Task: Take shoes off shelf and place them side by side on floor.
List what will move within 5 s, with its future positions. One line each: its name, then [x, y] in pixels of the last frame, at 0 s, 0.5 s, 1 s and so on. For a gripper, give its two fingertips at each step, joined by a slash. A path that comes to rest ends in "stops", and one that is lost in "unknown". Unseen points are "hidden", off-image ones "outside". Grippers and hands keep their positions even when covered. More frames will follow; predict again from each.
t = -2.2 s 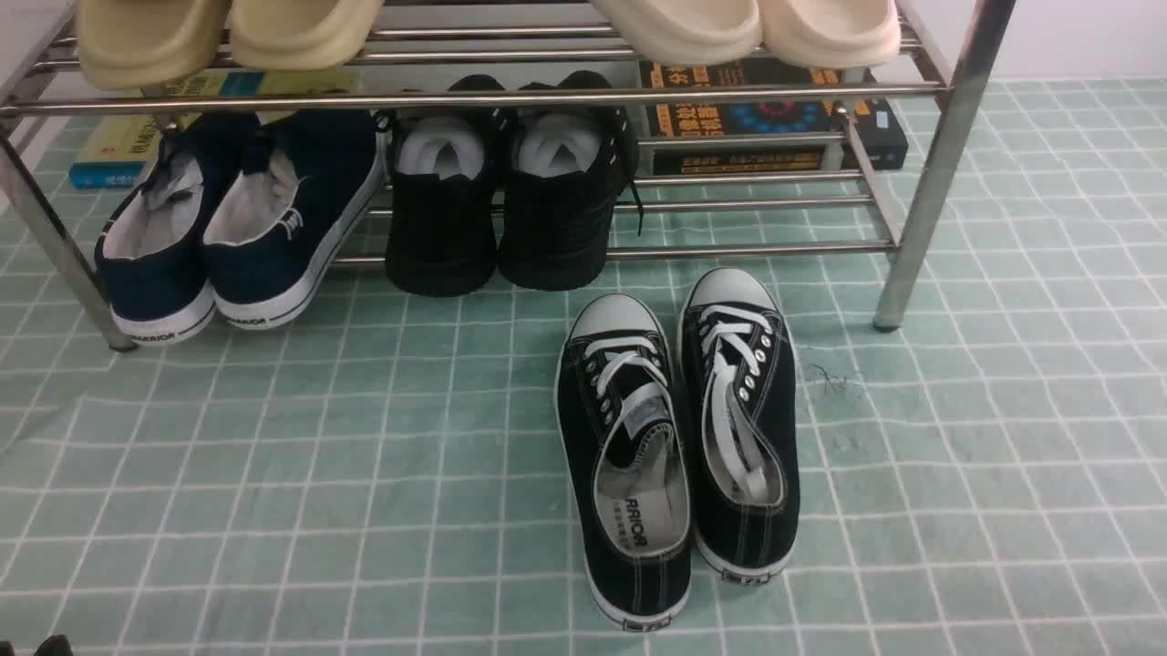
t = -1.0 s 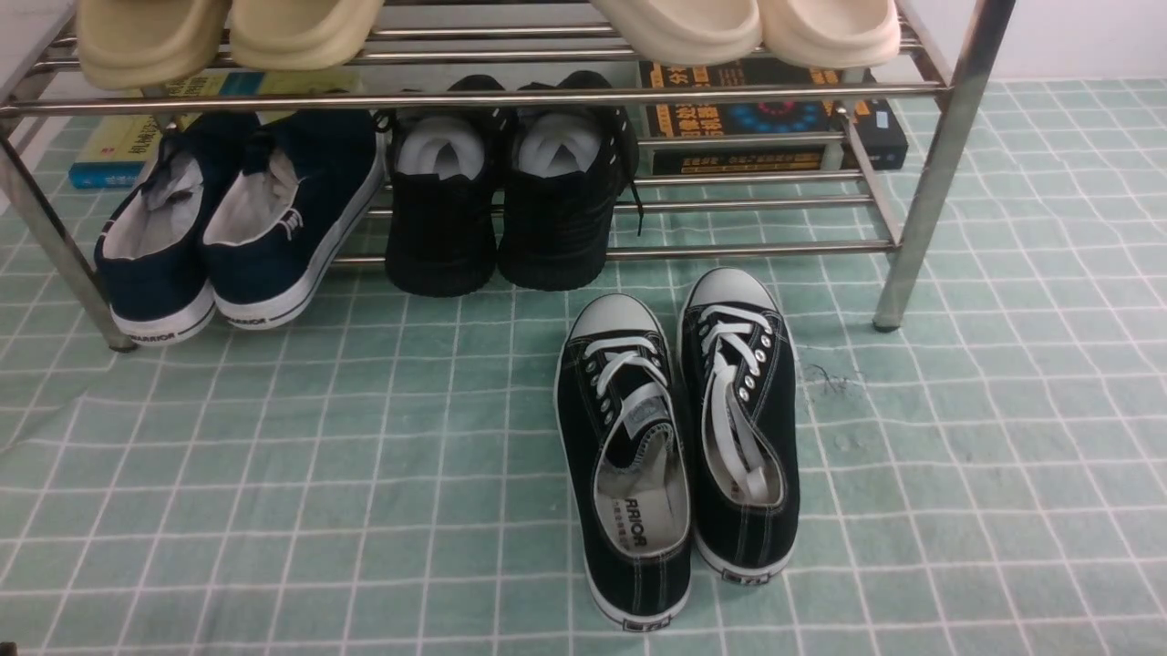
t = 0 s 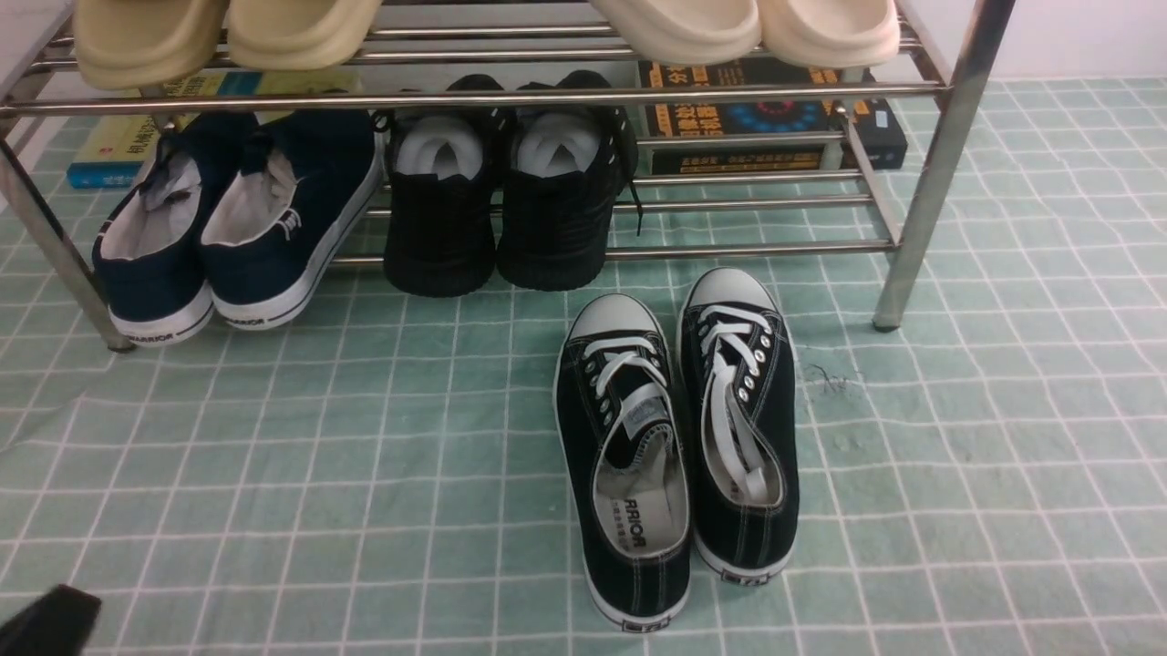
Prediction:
robot's left gripper: [51, 653]/[56, 633] [9, 555]/[9, 555] [89, 283]/[116, 271] [70, 209]/[137, 189] [44, 246]/[108, 227] [70, 254]/[128, 237] [71, 245]/[127, 235] [108, 241]/[176, 238] [102, 226]/[173, 228] [103, 237]/[164, 241] [135, 245]/[143, 245]

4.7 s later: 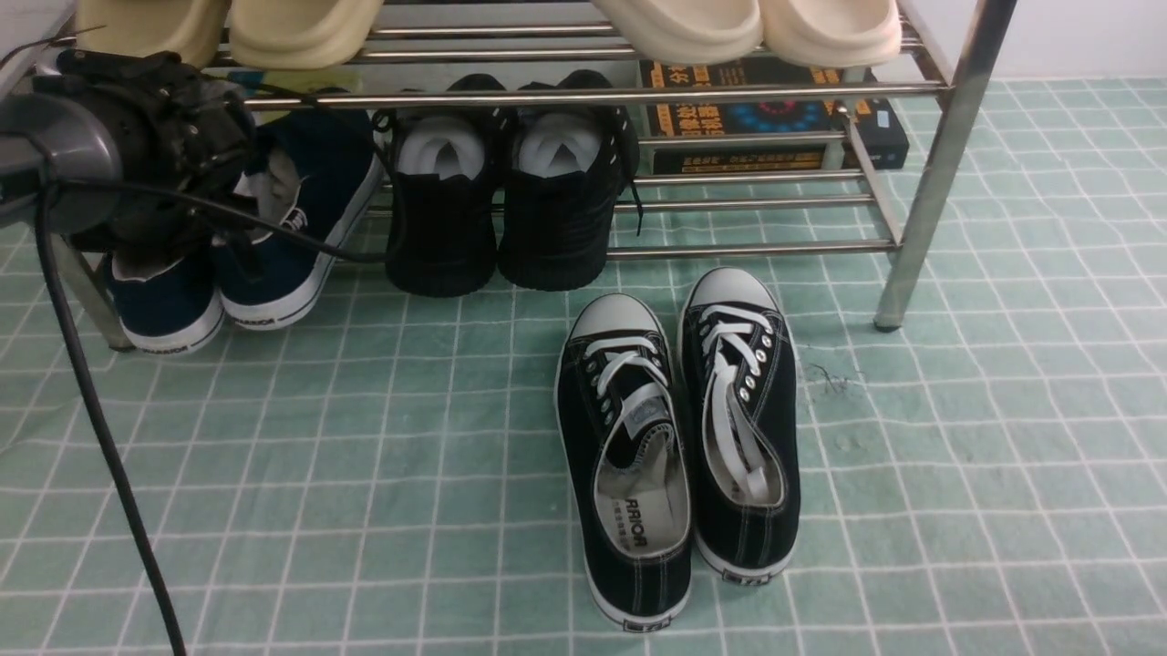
navy slip-on shoe: [177, 237] [188, 238] [136, 296] [69, 368] [202, 490] [224, 473] [219, 498] stops
robot's left gripper: [108, 238]/[159, 240] [146, 253]/[154, 254] [61, 217]/[71, 218] outside [112, 475]/[122, 473] [154, 471]/[163, 467] [38, 352]/[89, 332] [76, 265]/[137, 243] [177, 213]/[239, 187] [247, 255]/[295, 240] [240, 275]/[245, 274]

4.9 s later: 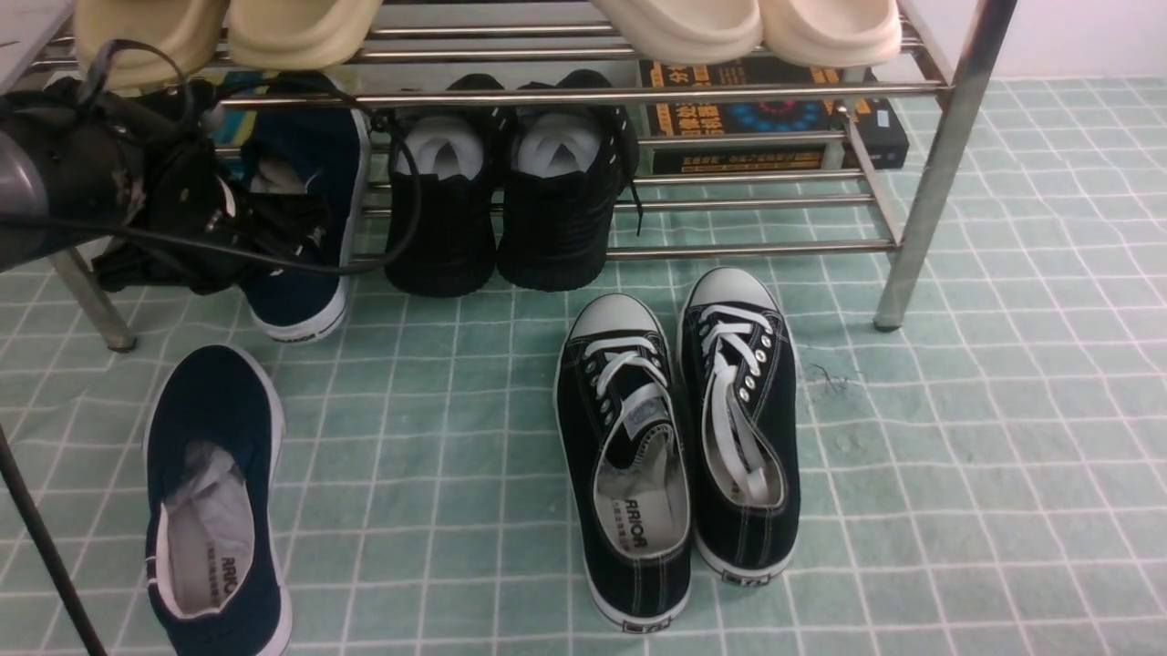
navy slip-on shoe: [301, 208] [308, 286] [315, 364] [323, 443] [336, 432] [350, 461] [356, 483] stops
robot's left gripper: [255, 270]/[260, 269] [211, 286]/[216, 285] [276, 433]/[281, 431] [231, 466]/[237, 463] [250, 435]/[257, 431] [276, 491]/[313, 470] [203, 418]/[250, 408] [217, 570]/[217, 570] [193, 527]/[194, 526] [184, 541]/[187, 541] [80, 650]/[87, 650]

